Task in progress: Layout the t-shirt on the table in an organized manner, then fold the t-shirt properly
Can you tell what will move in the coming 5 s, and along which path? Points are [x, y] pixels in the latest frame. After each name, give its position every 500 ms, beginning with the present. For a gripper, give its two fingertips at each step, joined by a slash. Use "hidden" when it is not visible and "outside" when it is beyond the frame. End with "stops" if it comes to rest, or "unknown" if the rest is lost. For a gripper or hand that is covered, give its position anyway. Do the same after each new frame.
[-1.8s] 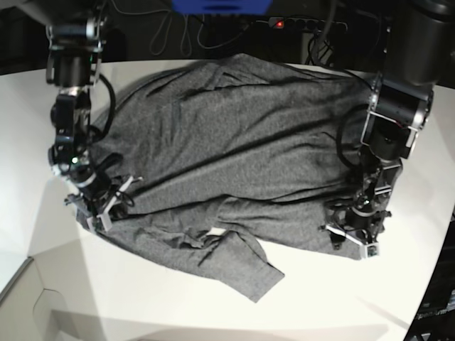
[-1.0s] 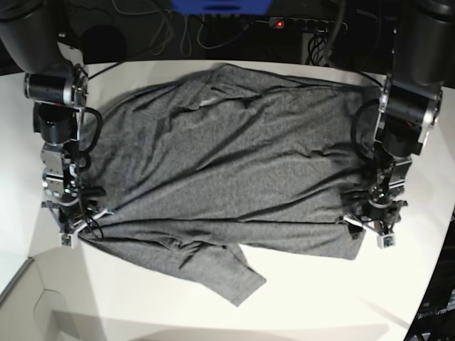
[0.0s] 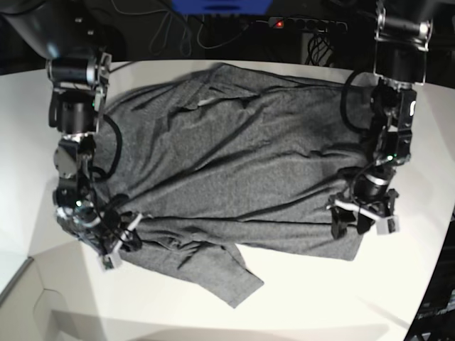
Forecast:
grey t-shirt: [223, 171] [221, 172] [219, 173] [219, 173] [219, 173] [218, 173] [215, 171] stops
robot's left gripper: [355, 233]/[333, 236] [337, 173]/[316, 175] [350, 168]/[331, 170] [342, 171]/[321, 173] [355, 202]/[334, 204] [358, 220]/[338, 225] [350, 224]/[332, 232] [329, 249]/[310, 256] [355, 240]/[334, 245] [364, 273]/[343, 279] [368, 205]/[349, 211]
robot's right gripper: [139, 242]/[134, 244] [156, 237]/[152, 237] [129, 239]/[124, 240] [123, 270]/[118, 270] [69, 227]/[64, 227] [108, 163]/[103, 164] [75, 136]/[70, 135] [62, 127]/[57, 127] [57, 134]/[52, 134] [61, 130]/[56, 130] [80, 129]/[74, 130]

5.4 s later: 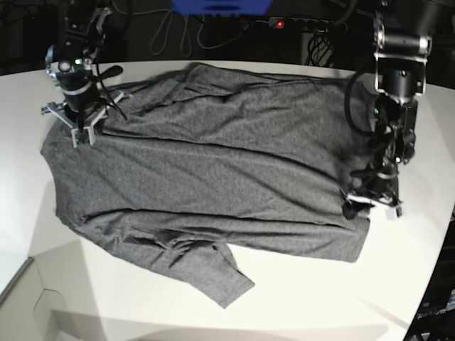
robot's left gripper: [363, 202]/[346, 211] [364, 232]/[345, 239] [393, 222]/[371, 229] [432, 133]/[412, 143] [413, 109]/[388, 121] [408, 102]/[384, 112] [389, 117]/[373, 120] [396, 111]/[395, 112] [393, 91]/[392, 91] [393, 90]/[392, 90] [392, 85]/[392, 85]
robot's right gripper: [99, 130]/[93, 131] [95, 124]/[89, 125] [94, 117]/[89, 118] [101, 108]/[87, 110] [111, 98]/[97, 99] [111, 93]/[97, 95] [103, 92]/[90, 93] [102, 91]/[88, 92] [112, 93]/[95, 95] [164, 88]/[138, 95] [153, 80]/[128, 86]

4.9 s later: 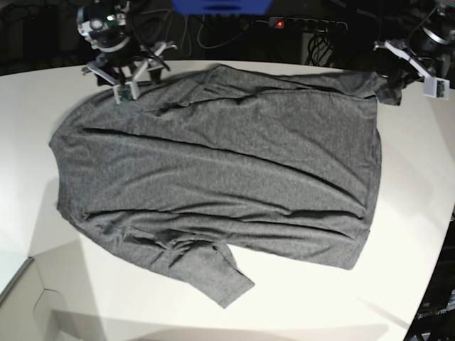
robot's left gripper: [392, 85]/[391, 85] [393, 86]/[392, 86] [402, 86]/[401, 86] [399, 83]/[399, 83] [379, 77]/[378, 77] [379, 77]/[378, 77] [380, 80]/[379, 80] [380, 82]/[379, 82] [382, 88]/[381, 88] [410, 98]/[410, 98] [411, 105]/[410, 104]
robot's right gripper: [157, 81]/[132, 87] [157, 87]/[132, 92] [143, 88]/[141, 88] [115, 95]/[114, 95] [111, 95]/[109, 95] [132, 87]/[129, 88] [151, 78]/[129, 85] [156, 79]/[136, 85] [127, 86]/[126, 86] [124, 89]/[122, 89] [122, 110]/[121, 110]

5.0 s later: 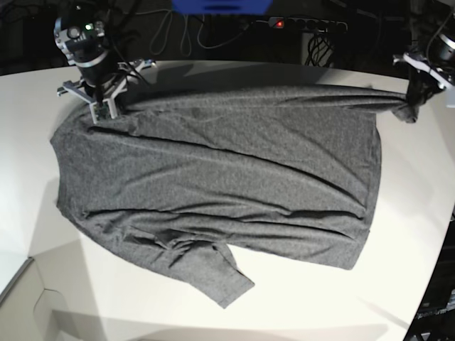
robot's left gripper: [411, 103]/[410, 102] [411, 106]/[410, 106] [412, 109]/[411, 109] [405, 112]/[404, 112] [385, 121]/[384, 121] [393, 112]/[392, 112] [398, 112]/[382, 112] [384, 106]/[365, 106] [386, 106]/[367, 106] [380, 103]/[363, 104] [375, 111]/[361, 113]
robot's right gripper: [122, 107]/[121, 108] [134, 132]/[133, 132] [140, 146]/[138, 146] [136, 153]/[134, 153] [140, 151]/[138, 152] [137, 150]/[135, 150] [137, 149]/[135, 150] [136, 149]/[135, 149] [123, 147]/[122, 147] [124, 144]/[123, 145] [125, 142]/[123, 143]

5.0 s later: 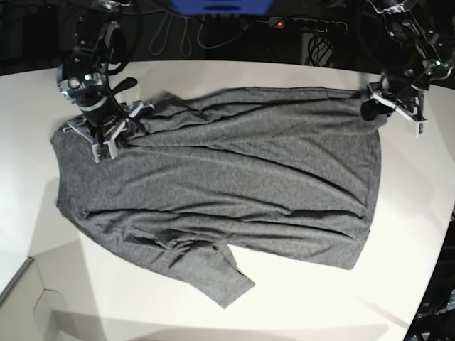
grey t-shirt: [218, 178] [220, 176] [223, 176] [225, 176] [225, 176] [225, 177] [228, 180] [230, 181] [230, 179] [230, 177] [229, 181]
robot's left gripper: [374, 110]/[361, 112] [379, 111]/[378, 111] [399, 132]/[398, 132] [407, 143]/[405, 143] [407, 143]/[405, 143] [407, 143]/[405, 143] [424, 149]/[422, 149] [429, 140]/[427, 140] [424, 120]/[423, 120] [423, 118]/[422, 118] [416, 131]/[414, 131]
robot's right gripper: [125, 142]/[123, 143] [124, 145]/[109, 149] [173, 106]/[149, 117] [198, 83]/[175, 95] [208, 79]/[186, 91] [197, 88]/[196, 89] [185, 103]/[184, 104] [178, 96]/[176, 97] [180, 90]/[179, 91] [178, 82]/[177, 82] [164, 92]/[163, 92]

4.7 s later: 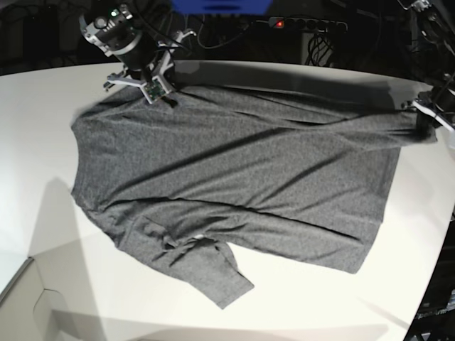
grey t-shirt: [230, 178] [228, 183] [225, 190] [222, 196] stops
robot's left gripper: [423, 131]/[421, 131] [409, 136]/[407, 136] [411, 180]/[409, 180] [396, 188]/[394, 188] [376, 213]/[374, 212] [376, 199]/[374, 198] [379, 189]/[376, 189] [409, 188]/[385, 188] [393, 172]/[372, 175] [383, 178]/[372, 181] [379, 179]/[378, 179]
robot's right gripper: [176, 85]/[175, 85] [164, 102]/[163, 102] [167, 127]/[166, 128] [162, 146]/[161, 146] [163, 153]/[162, 153] [160, 159]/[159, 160] [159, 161]/[154, 164] [140, 147]/[124, 156] [138, 124]/[112, 134] [138, 109]/[113, 119] [131, 115]/[118, 121]

